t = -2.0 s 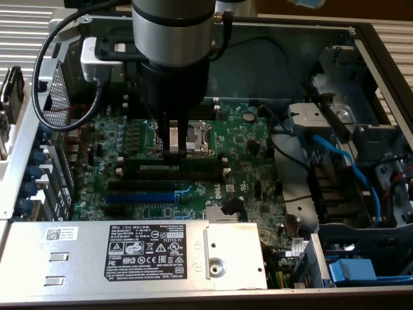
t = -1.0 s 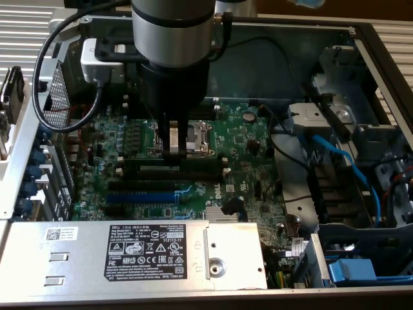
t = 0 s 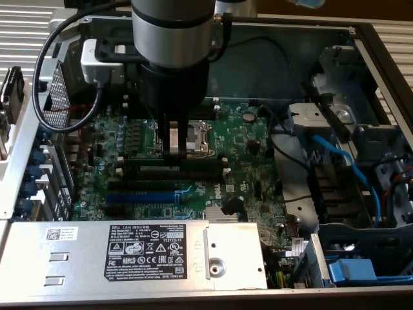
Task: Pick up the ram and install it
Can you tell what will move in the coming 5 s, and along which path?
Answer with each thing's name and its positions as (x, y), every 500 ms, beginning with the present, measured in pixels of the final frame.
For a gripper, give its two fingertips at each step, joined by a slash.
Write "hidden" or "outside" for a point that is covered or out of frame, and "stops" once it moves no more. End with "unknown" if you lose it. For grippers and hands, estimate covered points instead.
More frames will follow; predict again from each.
gripper: (173, 162)/(173, 163) (173, 162)/(173, 163) (173, 163)/(173, 164) (173, 163)/(173, 164) (173, 163)/(173, 164) (173, 160)/(173, 166) (173, 160)/(173, 166) (173, 159)/(173, 165) (173, 156)/(173, 162) (173, 152)/(174, 158) (173, 151)/(174, 157)

